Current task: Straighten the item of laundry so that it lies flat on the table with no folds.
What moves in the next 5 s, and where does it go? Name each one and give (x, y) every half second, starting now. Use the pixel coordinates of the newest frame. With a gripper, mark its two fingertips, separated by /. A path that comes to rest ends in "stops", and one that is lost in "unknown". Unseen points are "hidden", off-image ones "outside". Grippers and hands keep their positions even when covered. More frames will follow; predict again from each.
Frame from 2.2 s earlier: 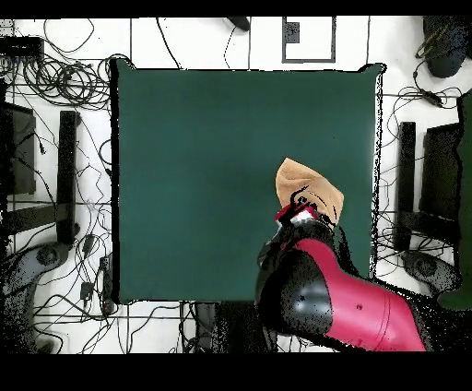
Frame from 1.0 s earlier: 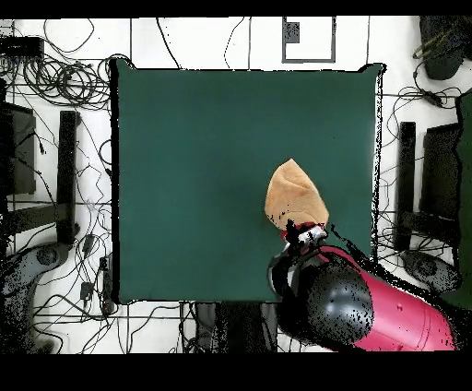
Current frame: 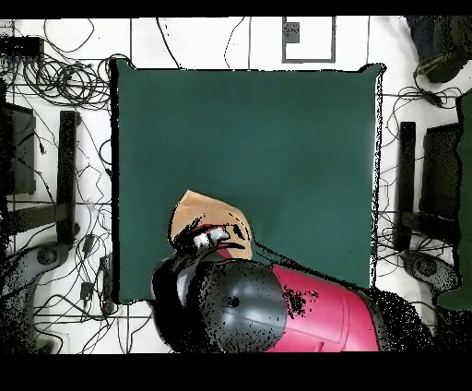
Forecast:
tan towel: (211, 229) (209, 221) (192, 216) (184, 220) (188, 218) (188, 210) (188, 211) (192, 212) (202, 218) (223, 230) (237, 237)
robot gripper: (198, 241)/(201, 244) (186, 242)/(190, 245) (177, 240)/(179, 244) (175, 245)/(176, 249) (177, 241)/(177, 246) (180, 236)/(179, 242) (184, 238)/(182, 243) (188, 240)/(187, 245) (219, 251)/(219, 257) (270, 264)/(271, 270) (303, 260)/(304, 265)

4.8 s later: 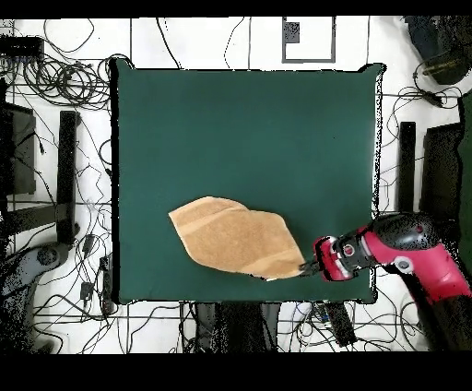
tan towel: (235, 238) (240, 235) (238, 234) (234, 231) (230, 229) (233, 228) (237, 226) (241, 224) (248, 222) (259, 216) (262, 212)
robot gripper: (299, 268)/(301, 274) (308, 247)/(310, 253) (302, 236)/(303, 241) (294, 227)/(294, 232) (288, 206)/(288, 212) (297, 205)/(297, 211) (298, 194)/(299, 200) (304, 187)/(305, 192) (313, 182)/(313, 187) (321, 166)/(321, 170) (322, 159)/(321, 163)

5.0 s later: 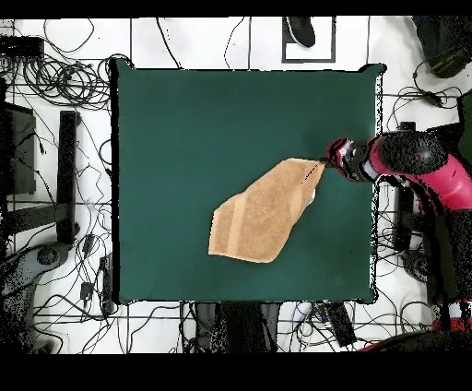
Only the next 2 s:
tan towel: (262, 212) (265, 217) (267, 224) (262, 235) (243, 238)
robot gripper: (322, 159)/(321, 163) (330, 188)/(327, 193) (328, 229)/(325, 235) (309, 257)/(306, 263) (261, 267)/(258, 272)

